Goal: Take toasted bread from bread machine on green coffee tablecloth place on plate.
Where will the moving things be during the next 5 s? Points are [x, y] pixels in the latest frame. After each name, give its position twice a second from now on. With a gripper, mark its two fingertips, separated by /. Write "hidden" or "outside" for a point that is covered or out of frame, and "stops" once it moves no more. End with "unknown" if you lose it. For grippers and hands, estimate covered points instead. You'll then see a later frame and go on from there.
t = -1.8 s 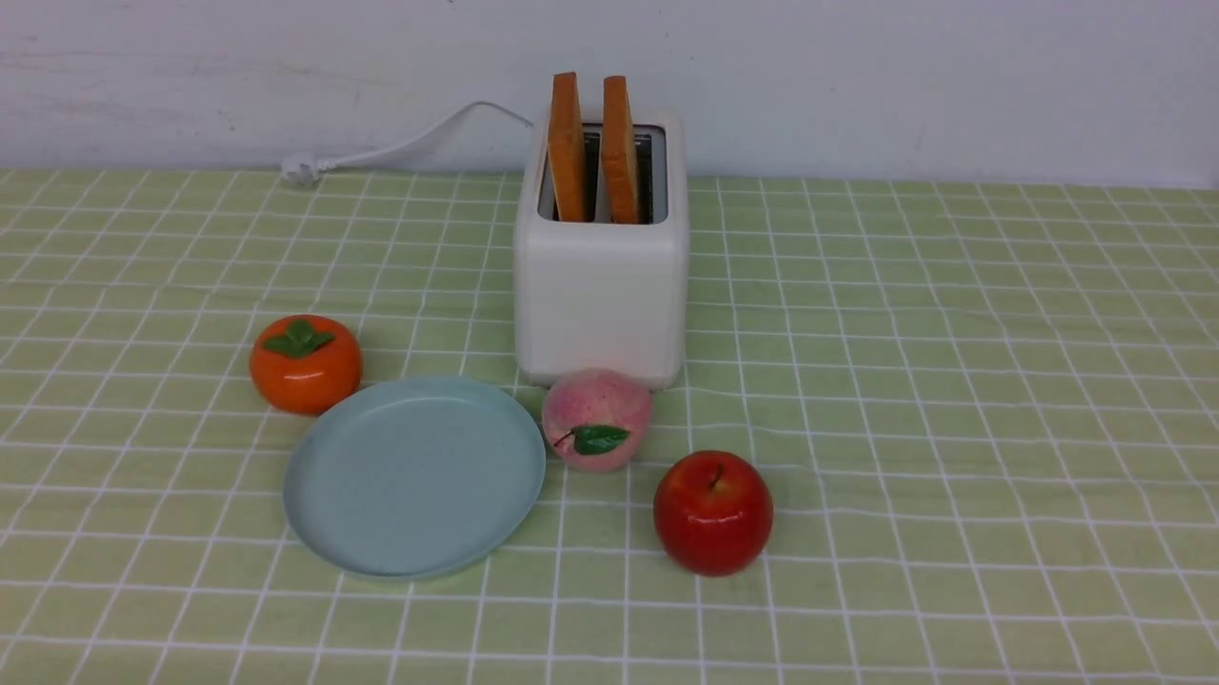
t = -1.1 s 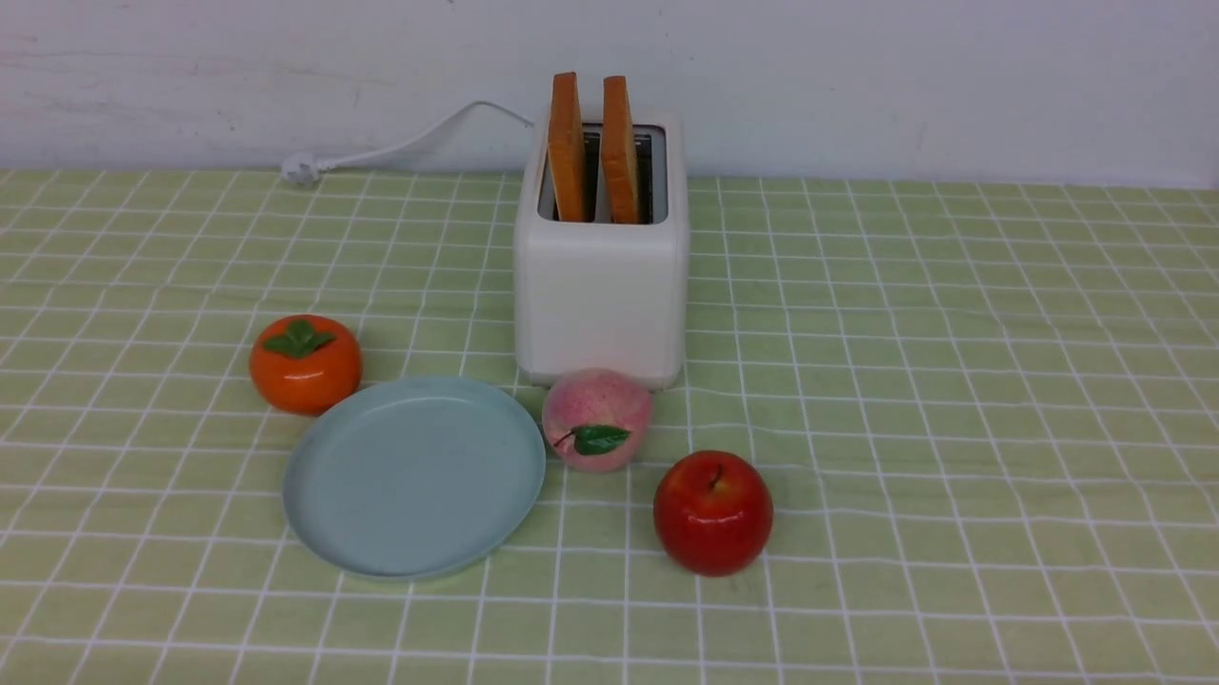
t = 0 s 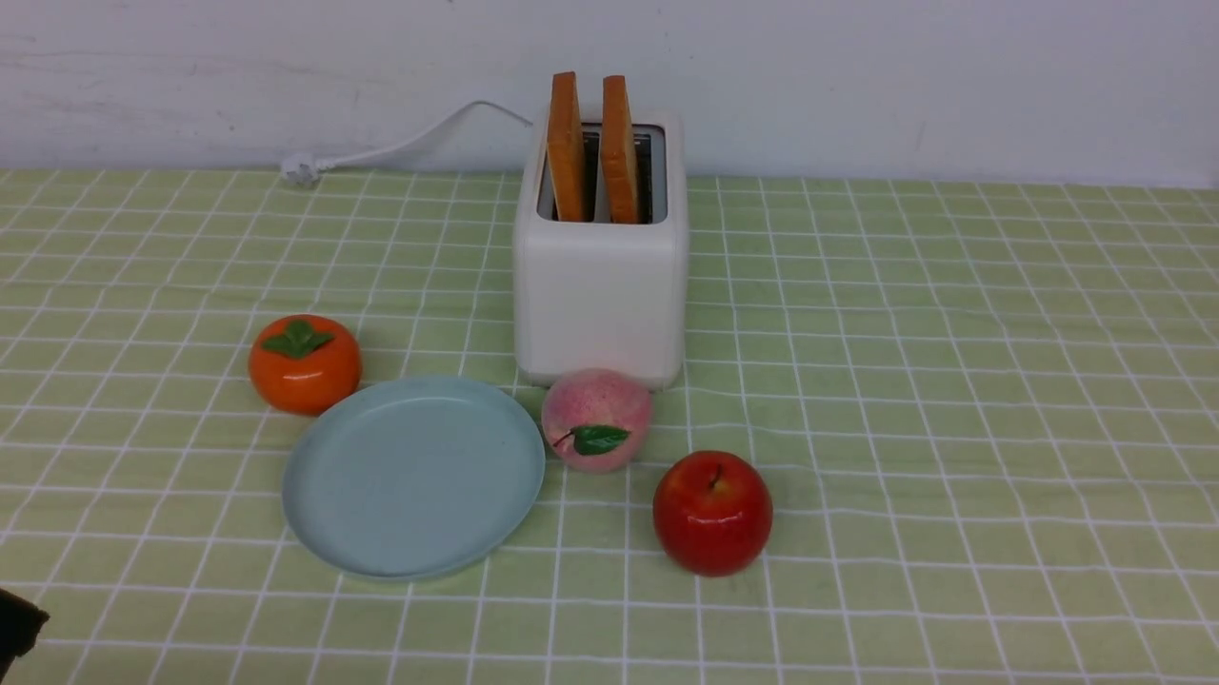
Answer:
toasted bread slice: [568, 156] [568, 156] [568, 156] [568, 156] [568, 156] [566, 154] [561, 133] [524, 108] [401, 362] [381, 471] [406, 460]
robot's left gripper: outside outside [324, 193]/[324, 193] [494, 190]/[531, 187] [535, 178]/[595, 175] [535, 152]/[590, 149] [558, 137]/[573, 137] outside [337, 224]/[356, 224] [355, 396]/[372, 394] [385, 374]/[402, 369]
robot's right gripper: outside outside outside outside [1212, 500]/[1217, 495] [1207, 493]/[1214, 487] [1206, 494]/[1214, 487] [1200, 504]/[1209, 494] [1175, 542]/[1184, 531] stops

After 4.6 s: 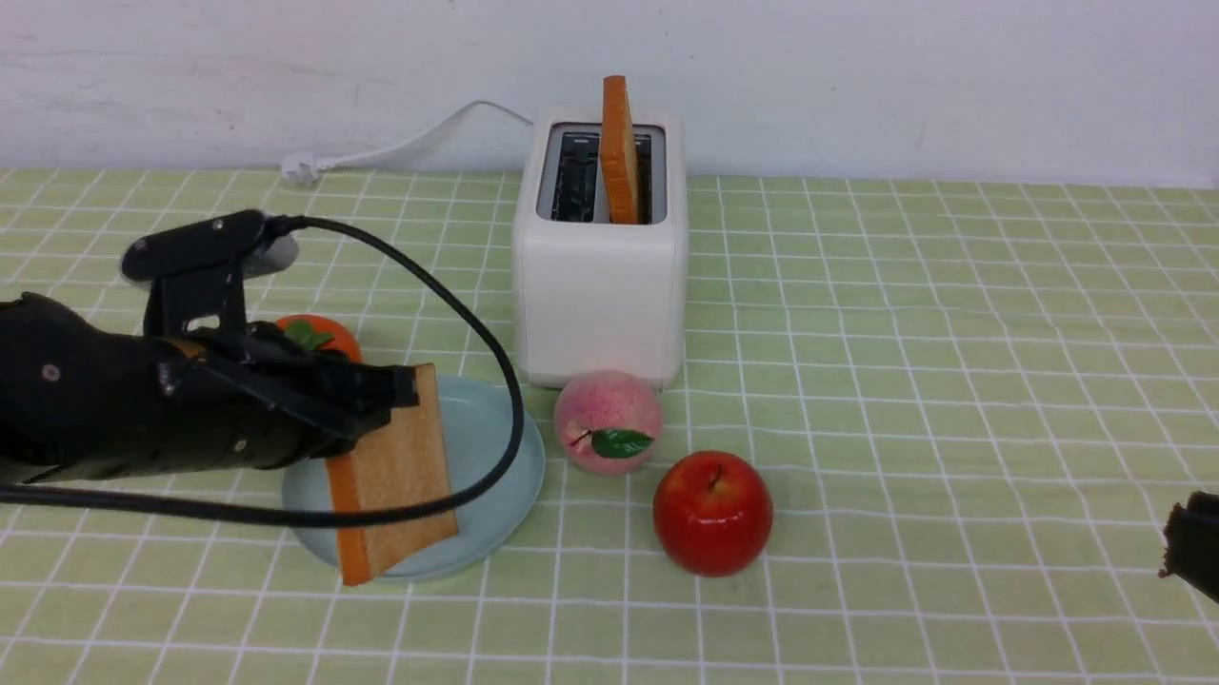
toasted bread slice: [390, 474] [409, 457] [427, 448] [435, 451] [423, 458] [394, 472] [383, 478] stops
toasted bread slice: [619, 158] [619, 158] [619, 158] [619, 158] [619, 158] [619, 158] [619, 158] [619, 158] [619, 158] [615, 152] [575, 59]
robot's left gripper: [364, 409]/[381, 406] [390, 391]/[407, 387] [399, 380]/[414, 375] [394, 398]/[420, 389] [362, 383]/[434, 374] [350, 315]/[387, 317] [176, 338]/[176, 338] [75, 666]/[75, 666] [62, 650]/[62, 650] [62, 650]/[62, 650] [64, 679]/[64, 679]
robot's right gripper: [1172, 535]/[1181, 524] [1173, 535]/[1180, 525] outside outside outside outside [1012, 469]/[1019, 465] [665, 237]/[675, 233] [568, 168]/[640, 141] [603, 160]/[617, 154] outside

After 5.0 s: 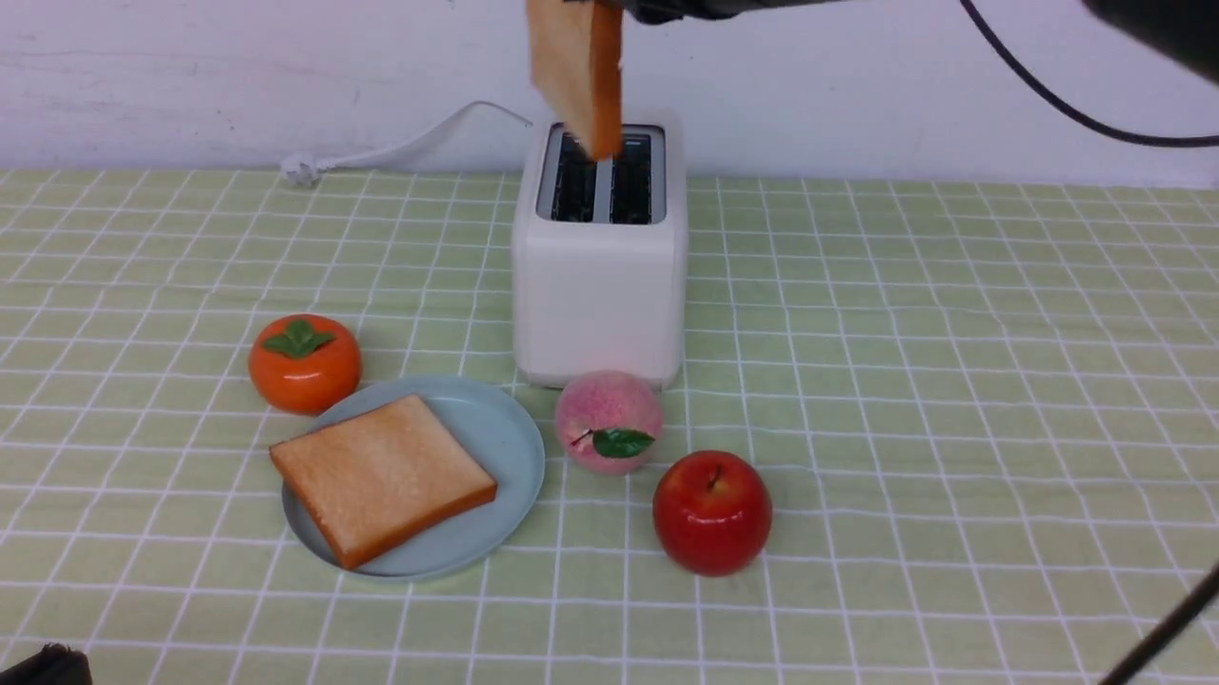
toasted bread slice: [575, 59] [420, 288] [356, 415] [423, 412] [461, 418] stops
robot's left gripper: [64, 679]/[64, 679] [58, 668]/[58, 668] [60, 667]/[62, 668] [59, 664]/[61, 665] [51, 651]/[54, 652] [39, 629]/[43, 630] [49, 632]/[54, 634] [57, 642]/[66, 645] stops
robot's right gripper: outside [332, 398]/[349, 394] [385, 345]/[401, 346] [412, 370]/[480, 369] [537, 315]/[588, 303] [806, 333]/[809, 332] outside outside outside outside outside

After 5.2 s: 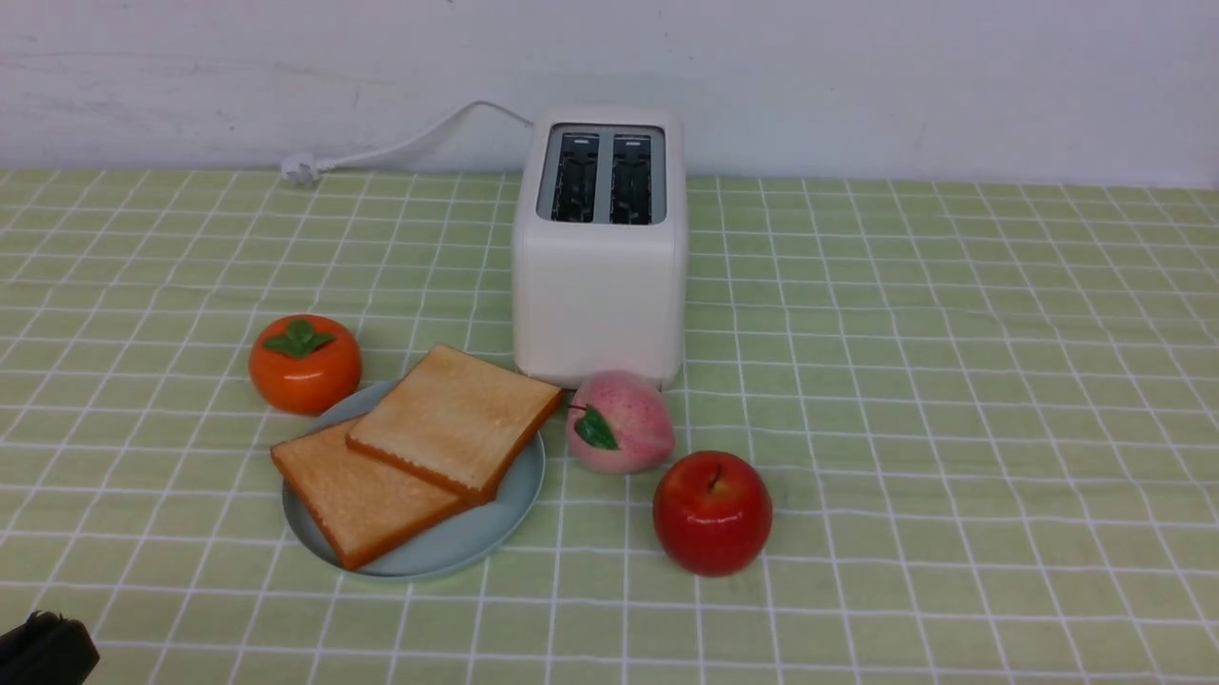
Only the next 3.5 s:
robot's left gripper: [56, 643]/[71, 648] [55, 643]/[72, 649] [52, 640]/[73, 648] outside outside stops

